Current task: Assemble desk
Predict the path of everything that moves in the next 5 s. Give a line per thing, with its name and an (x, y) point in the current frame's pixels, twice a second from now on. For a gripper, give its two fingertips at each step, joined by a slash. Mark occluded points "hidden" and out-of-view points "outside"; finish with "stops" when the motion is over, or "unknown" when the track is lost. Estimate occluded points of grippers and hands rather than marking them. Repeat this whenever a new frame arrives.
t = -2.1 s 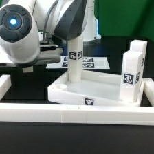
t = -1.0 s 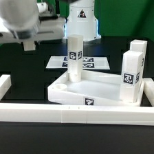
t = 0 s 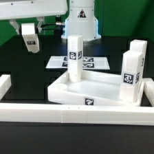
white desk leg: (31, 38) (27, 38) (25, 39) (32, 34) (38, 34) (50, 36) (51, 38) (49, 40) (50, 44) (51, 48) (56, 52)
gripper: (23, 35)/(34, 33) (21, 33)/(33, 32) (18, 30)/(30, 30) (25, 26)/(38, 26) (24, 22)/(37, 22) (44, 26)/(57, 25) (43, 27)/(56, 25) (47, 30)/(60, 29) (40, 30)/(54, 31) (42, 36)/(55, 36) (53, 39)/(67, 40)

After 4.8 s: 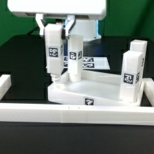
white desk leg: (54, 51) (59, 53) (57, 52) (59, 53) (60, 57) (61, 61) (59, 64) (56, 65) (55, 65) (55, 65) (57, 65)
white desk top with attached legs: (97, 89) (97, 89) (97, 89) (97, 89) (97, 89) (97, 89) (94, 88) (91, 88) stops
gripper: (48, 38)/(62, 39) (51, 40)/(65, 40) (50, 37)/(63, 38) (53, 39)/(67, 41) (52, 43)/(66, 44) (55, 47)/(68, 48) (53, 51)/(66, 53) (52, 51)/(65, 54) (45, 48)/(74, 52) (47, 40)/(77, 42) (48, 47)/(77, 46)

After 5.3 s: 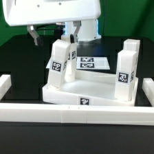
white desk leg: (58, 65) (60, 65) (60, 65) (60, 65) (60, 65) (56, 65) (55, 65) (54, 65) (54, 65) (57, 66) (61, 67)
white desk top with attached legs: (91, 88) (91, 88) (91, 88) (91, 88) (91, 88) (91, 88) (91, 88) (92, 89) (93, 89) (97, 90) (100, 90)
gripper: (41, 46)/(70, 44) (40, 45)/(69, 42) (45, 39)/(75, 38) (47, 40)/(78, 40) (43, 49)/(74, 51) (49, 51)/(63, 51) (46, 51)/(60, 51) (47, 51)/(60, 52) (47, 51)/(58, 52) (53, 51)/(59, 53) (61, 51)/(62, 54)

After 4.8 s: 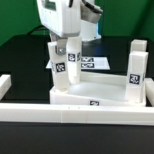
white desk leg: (59, 67) (63, 67) (64, 68) (64, 68) (64, 68) (64, 68) (64, 68) (65, 68) (65, 68) (66, 68) (67, 68)
white desk top with attached legs: (98, 90) (102, 90) (102, 90) (102, 90) (102, 90) (102, 90) (101, 90) (101, 90) (102, 90) (103, 90) (104, 90)
gripper: (56, 51)/(60, 54) (64, 52)/(63, 55) (65, 51)/(66, 57) (61, 51)/(75, 57) (55, 52)/(81, 55) (51, 53)/(81, 54) (54, 54)/(73, 54) (57, 54)/(70, 54) (58, 54)/(71, 54) (62, 53)/(70, 56) (64, 53)/(70, 56)

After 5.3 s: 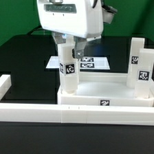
gripper: (62, 52)/(76, 57) (57, 53)/(82, 56) (54, 55)/(83, 56) (51, 56)/(82, 54) (53, 56)/(78, 54) (59, 56)/(72, 55) (59, 55)/(72, 56) (62, 55)/(72, 57) (67, 55)/(73, 58) (70, 55)/(72, 59) (69, 54)/(73, 60)

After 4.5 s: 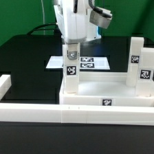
gripper: (70, 55)/(72, 59) (69, 54)/(73, 60) (64, 54)/(79, 60) (60, 55)/(84, 58) (56, 57)/(86, 59) (54, 57)/(85, 55) (63, 57)/(77, 56) (63, 57)/(76, 57) (64, 56)/(74, 58) (68, 56)/(76, 59) (61, 55)/(82, 60)

